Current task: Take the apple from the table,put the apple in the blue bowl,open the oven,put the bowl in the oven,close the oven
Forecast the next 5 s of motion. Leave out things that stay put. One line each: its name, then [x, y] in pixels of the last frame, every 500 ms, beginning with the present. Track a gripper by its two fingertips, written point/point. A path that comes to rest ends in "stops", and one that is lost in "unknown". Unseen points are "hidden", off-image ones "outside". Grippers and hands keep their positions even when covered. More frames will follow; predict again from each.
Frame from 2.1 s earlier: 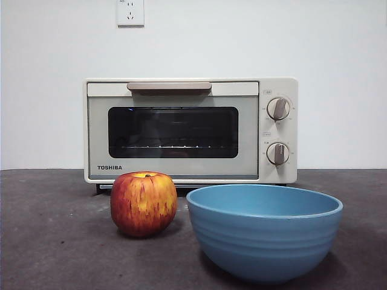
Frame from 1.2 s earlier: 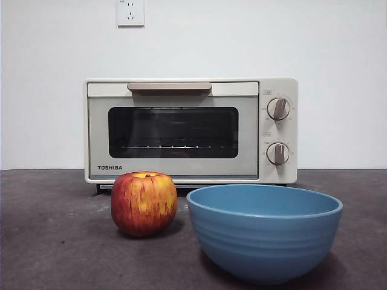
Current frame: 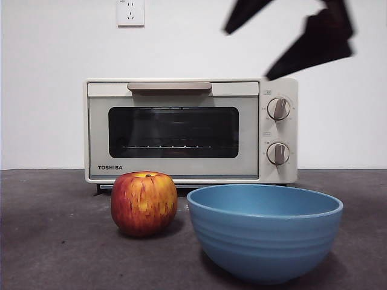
red and yellow apple: [144, 204] [144, 204] [145, 204] [165, 162] [200, 87] [244, 160] [264, 211] [261, 221] stops
left gripper: outside outside outside outside outside outside outside outside outside [91, 27]/[93, 23] [136, 52]/[139, 49]
right gripper: [227, 31]/[268, 78] [122, 135]/[176, 144] [109, 188]/[168, 186] [130, 167]/[192, 162] [165, 87]/[228, 92] [208, 167]/[273, 152] [232, 221]/[296, 197] [229, 203]/[286, 190] [241, 104]/[287, 114] [343, 125]/[376, 122] [373, 153]/[386, 152]

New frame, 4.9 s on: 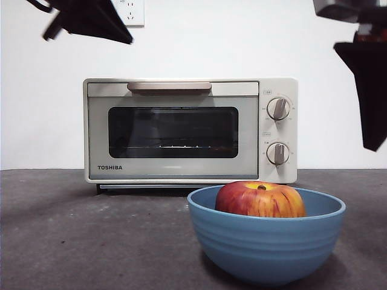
red and yellow apple: [261, 220] [261, 220] [261, 220] [261, 220] [261, 220] [261, 220] [261, 220] [261, 220] [245, 182] [206, 123] [194, 117]
blue bowl: [267, 234] [267, 234] [267, 234] [267, 234] [267, 234] [267, 234] [267, 234] [267, 234] [249, 196] [208, 133] [195, 123]
oven door with glass window: [174, 130] [174, 130] [173, 130] [172, 134] [168, 151] [166, 178] [165, 188] stops
left gripper: [130, 43]/[132, 39] [152, 75]/[154, 71] [160, 85]/[163, 82] [168, 94]/[172, 91] [155, 118]/[160, 115] [129, 87]/[134, 83] [54, 67]/[60, 63] outside outside outside [1, 38]/[3, 35]
right gripper: [371, 149]/[386, 148] [380, 164]/[386, 162] [371, 159]/[386, 158] [365, 157]/[386, 156] [358, 155]/[386, 155] [345, 149]/[386, 151] [319, 177]/[367, 180] [314, 215]/[339, 212] [298, 185]/[309, 180] [249, 126]/[256, 125] [229, 122]/[232, 124]

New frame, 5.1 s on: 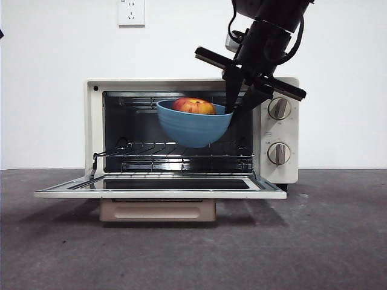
red and yellow apple: [193, 117] [211, 120] [205, 128] [204, 128] [204, 128] [204, 128] [204, 128] [204, 118] [203, 126] stops
blue bowl: [194, 123] [212, 127] [206, 134] [206, 134] [206, 134] [206, 134] [206, 134] [206, 124] [204, 130] stops
oven door with glass window: [165, 188] [165, 188] [165, 188] [165, 188] [165, 188] [165, 188] [165, 188] [169, 141] [174, 130] stops
left gripper: [1, 38]/[3, 35] [1, 38]/[4, 34] [1, 38]/[4, 34] [8, 49]/[14, 43] [35, 118]/[39, 114] [49, 179]/[53, 175] [63, 212]/[67, 208] [88, 161]/[90, 158] [94, 128]/[96, 125] [89, 118]/[92, 115] [63, 73]/[66, 68]
right gripper: [227, 123]/[230, 124] [243, 126]/[246, 127] [230, 122]/[240, 134] [240, 97]/[256, 103] outside outside outside outside outside outside [300, 19]/[315, 28]

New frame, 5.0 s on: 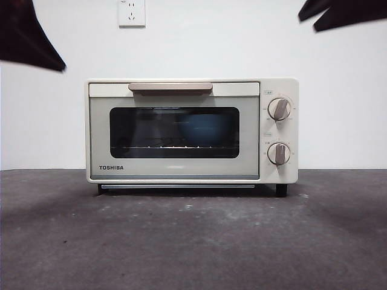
left gripper: [62, 71]/[65, 66] [42, 44]/[45, 38] [41, 44]/[45, 38] [42, 43]/[46, 37] outside outside outside outside outside outside outside
right gripper: [300, 19]/[315, 28] [294, 21]/[298, 25] [294, 19]/[298, 24] [294, 19]/[298, 24] [294, 19]/[298, 24] [294, 19]/[298, 24] [294, 19]/[298, 24] [294, 19]/[298, 24] [294, 19]/[298, 24] [342, 15]/[345, 19] outside

